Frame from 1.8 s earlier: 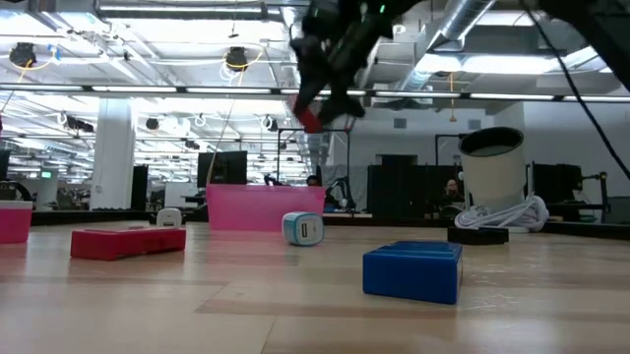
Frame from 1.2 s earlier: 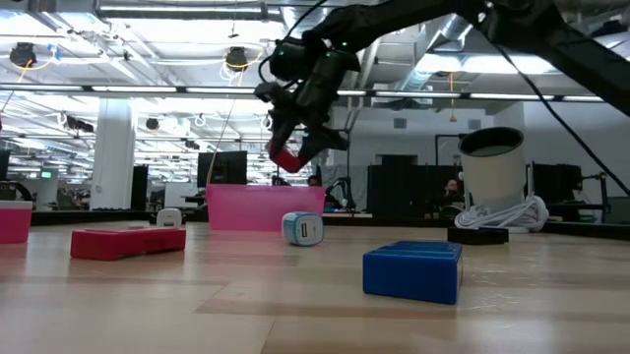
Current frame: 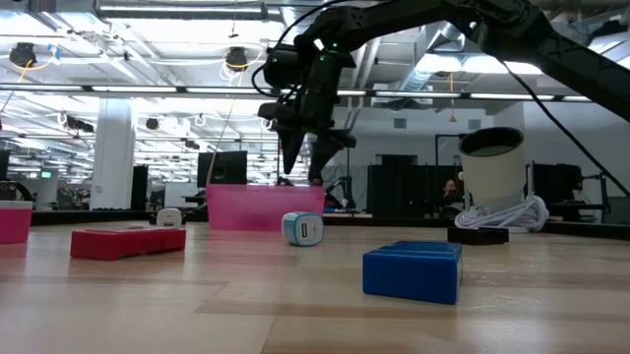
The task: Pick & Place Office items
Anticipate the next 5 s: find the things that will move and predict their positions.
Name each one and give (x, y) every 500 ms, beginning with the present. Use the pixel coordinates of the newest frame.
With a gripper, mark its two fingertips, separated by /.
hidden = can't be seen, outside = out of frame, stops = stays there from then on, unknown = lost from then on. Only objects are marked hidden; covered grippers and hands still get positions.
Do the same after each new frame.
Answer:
white USB charger: (169, 219) (169, 219) (169, 219) (169, 219) (169, 219) (169, 219) (169, 219) (169, 219) (174, 220) (202, 187) (236, 145)
robot's left gripper: outside outside outside outside (125, 10)/outside (116, 87)/(103, 70) (145, 176)/(182, 155) (148, 208)/(186, 196) (160, 228)/(196, 217) (166, 228)/(183, 224) (190, 169)/(205, 157)
robot's right gripper: (287, 173)/(308, 179) (282, 105)/(293, 114) (336, 6)/(351, 27) outside outside outside outside outside outside outside outside

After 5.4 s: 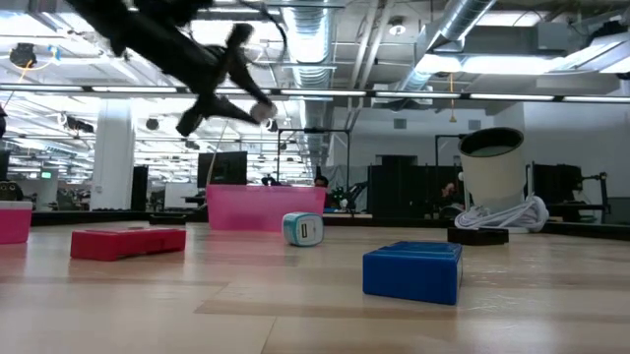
teal and white USB charger: (303, 229) (303, 229) (303, 229) (303, 229) (303, 229) (303, 229) (303, 229) (303, 229) (313, 192) (275, 149) hidden
robot's left gripper: (263, 123)/(272, 110) (267, 171)/(276, 167) (252, 191)/(260, 190) (247, 190)/(257, 189) (266, 85)/(262, 71) (286, 101)/(252, 86) (322, 185)/(284, 189) (329, 225)/(291, 233) (323, 213)/(313, 215) (282, 134)/(289, 131) (260, 194)/(268, 195)

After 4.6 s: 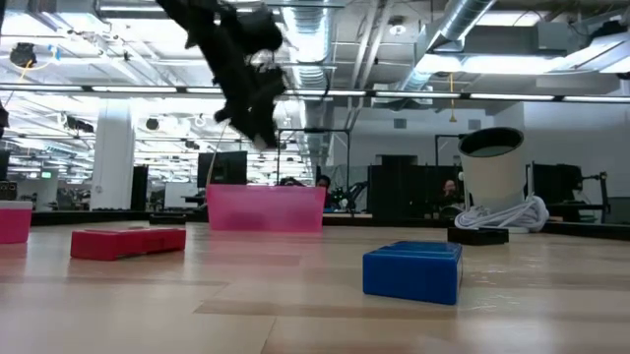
small pink box with white lid: (12, 222) (12, 222) (12, 222) (12, 222) (12, 222) (12, 222) (12, 222) (12, 222) (12, 222) (12, 222) (88, 187)
robot's left gripper: (267, 151)/(274, 150) (263, 195)/(271, 196) (260, 187)/(272, 190) (286, 126)/(293, 119) (252, 112)/(254, 99) (209, 90)/(203, 70) (206, 87)/(199, 66) (200, 85)/(191, 63) (103, 170)/(80, 144) (36, 190)/outside (29, 229)/outside

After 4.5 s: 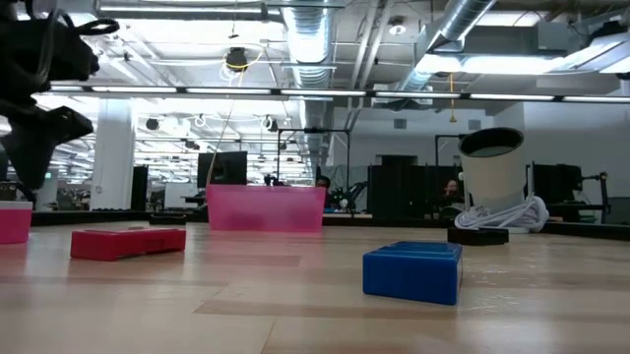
small pink box with white lid: (12, 222) (88, 187) (164, 151) (240, 115) (271, 166) hidden hidden hidden hidden hidden hidden
robot's left gripper: (36, 190)/outside (29, 229)/outside (43, 238)/(16, 240) (253, 127)/(258, 118) (283, 182)/(290, 179) (269, 201)/(275, 201) (270, 159)/(282, 155) (188, 103)/(174, 81) (48, 89)/outside outside (11, 175)/outside

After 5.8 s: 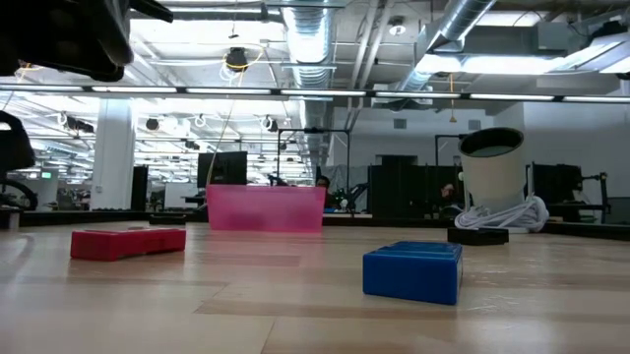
teal and white bottle-like item: hidden (120, 88) (209, 85) (259, 124) (263, 184) (266, 193) hidden hidden hidden hidden hidden
robot's left gripper: outside (3, 247)/outside (262, 70)/(271, 53) (261, 137)/(271, 133) (270, 189)/(279, 187) (275, 194)/(284, 191) (279, 176)/(296, 167) (205, 157)/(215, 157) (165, 180)/(165, 180) (158, 210)/(156, 211) (158, 220)/(158, 221)

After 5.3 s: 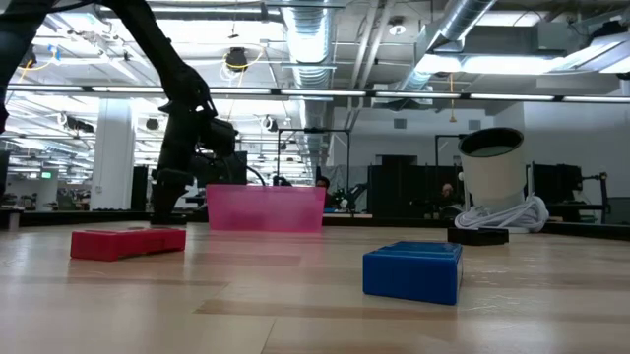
flat black item: (168, 220) (166, 172) (161, 93) hidden hidden hidden hidden hidden hidden hidden hidden
robot's left gripper: (162, 221)/(163, 224) (156, 216)/(159, 216) (178, 99)/(180, 82) outside outside outside outside outside outside outside outside

